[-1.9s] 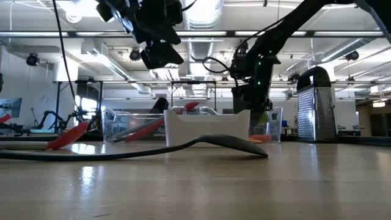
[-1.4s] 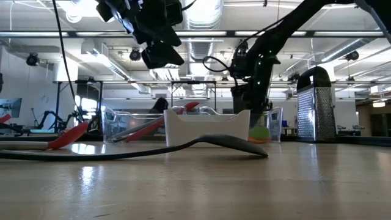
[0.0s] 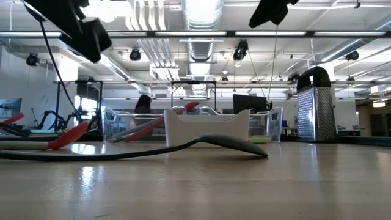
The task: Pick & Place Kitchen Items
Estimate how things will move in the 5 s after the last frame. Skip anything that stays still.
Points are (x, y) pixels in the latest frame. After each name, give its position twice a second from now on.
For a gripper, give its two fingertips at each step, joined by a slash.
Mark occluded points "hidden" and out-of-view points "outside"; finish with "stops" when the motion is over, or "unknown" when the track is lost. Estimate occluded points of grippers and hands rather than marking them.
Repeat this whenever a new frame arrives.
black serving spoon: (129, 152) (129, 152) (129, 152) (129, 152) (129, 152) (129, 152) (131, 152) (162, 117) (198, 70) (207, 49) (204, 47)
robot's left gripper: (99, 60)/(81, 37) (25, 36)/(6, 2) outside outside (23, 51)/outside (16, 52)/outside (19, 38)/outside (18, 36)/outside (70, 29)/(50, 1) (124, 17)/outside (130, 56)/(125, 21)
robot's right gripper: (251, 23)/(251, 26) (246, 36)/(244, 39) (236, 48)/(234, 50) (232, 41)/(231, 44) (189, 81)/(188, 83) (187, 123)/(182, 122) (196, 162)/(191, 158) (221, 148)/(218, 147) (250, 60)/(247, 60) (263, 58)/(259, 58) (262, 58)/(259, 58)

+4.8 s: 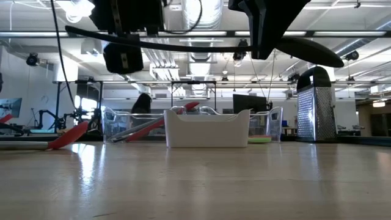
black serving spoon: (205, 48) (202, 47) (200, 45) (199, 28) (213, 19) (178, 48) (168, 70) (158, 85) (155, 87) (157, 94) (157, 106)
robot's left gripper: (123, 37)/(117, 1) (143, 59)/(138, 22) (156, 55)/(152, 30) (137, 37)/(137, 34) (150, 36)/(150, 34) (148, 58)/(148, 57) (150, 82)/(150, 82) (145, 99)/(145, 99) (147, 90)/(148, 90) (139, 111)/(140, 111) (139, 119)/(142, 121)
robot's right gripper: (262, 58)/(258, 58) (261, 58)/(258, 58) (258, 58)/(255, 57) (251, 48)/(247, 48) outside/(273, 6) outside (313, 37)/(313, 34) (313, 49)/(315, 44) (303, 46)/(306, 41) (299, 47)/(302, 41) (297, 48)/(300, 42)

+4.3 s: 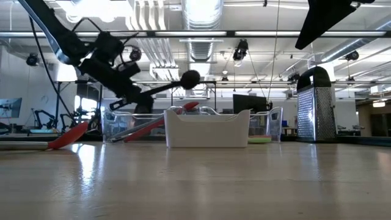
black serving spoon: (156, 90) (157, 101) (158, 113) stops
robot's left gripper: (142, 100)/(143, 100) (140, 119)/(141, 120) (137, 103)/(141, 105) (124, 61)/(127, 59) (85, 33)/(75, 21) outside outside outside outside outside outside
robot's right gripper: (299, 47)/(302, 42) (297, 48)/(300, 42) (296, 48)/(299, 42) (292, 41)/(296, 36) (283, 42)/(288, 37) (277, 42)/(283, 38) (272, 39)/(279, 37) (270, 39)/(277, 36) stops

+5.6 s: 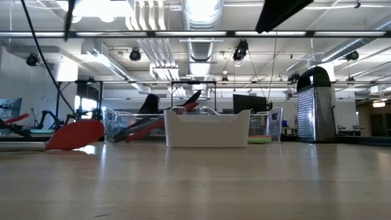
pale yellow knife: (70, 12) hidden hidden hidden hidden hidden hidden hidden hidden (219, 2) (236, 31)
robot's left gripper: outside outside outside outside outside outside outside outside outside outside (167, 41)/(161, 27)
robot's right gripper: (260, 33)/(267, 32) outside outside outside outside outside outside outside outside outside (243, 47)/(243, 47)

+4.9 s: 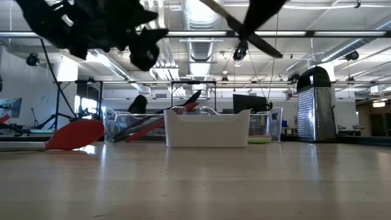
pale yellow knife: (238, 26) (227, 52) (228, 86) (217, 103) (211, 117) (211, 124) stops
robot's left gripper: (167, 31)/(158, 17) (152, 20)/(145, 5) (150, 10)/outside (150, 11)/outside (150, 17)/(142, 1) (149, 16)/(142, 0) (149, 16)/(142, 0) (147, 15)/outside outside outside (88, 20)/(86, 12)
robot's right gripper: (237, 34)/(237, 35) (241, 64)/(241, 64) (245, 90)/(245, 90) (233, 107)/(232, 106) (229, 111)/(229, 111) (232, 115)/(232, 114) (234, 113)/(230, 108) (230, 73)/(228, 69) (234, 27)/(232, 29) (239, 21)/(239, 25) (250, 46)/(251, 49)

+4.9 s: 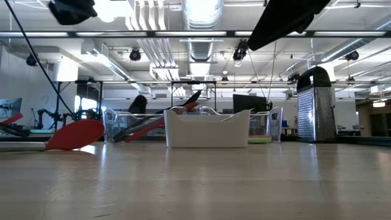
red spoon with metal shaft: (44, 142) (44, 142) (44, 142) (46, 142) (47, 142) (54, 138) (72, 85) (115, 47) (152, 56) (163, 87) (161, 101)
robot's left gripper: (99, 14)/(96, 6) (43, 69)/(44, 64) outside outside outside outside (46, 88)/(45, 84) (127, 28)/(127, 26) (157, 54)/(158, 54) (162, 87)/(163, 87) (157, 101)/(158, 101)
robot's right gripper: (250, 45)/(251, 48) (250, 47)/(252, 49) (250, 46)/(251, 49) (249, 46)/(251, 48) (249, 45)/(250, 48) (248, 45)/(250, 48) (249, 45)/(250, 48) (243, 48)/(245, 50) (235, 58)/(238, 58) (243, 63)/(246, 63) (252, 76)/(255, 75)

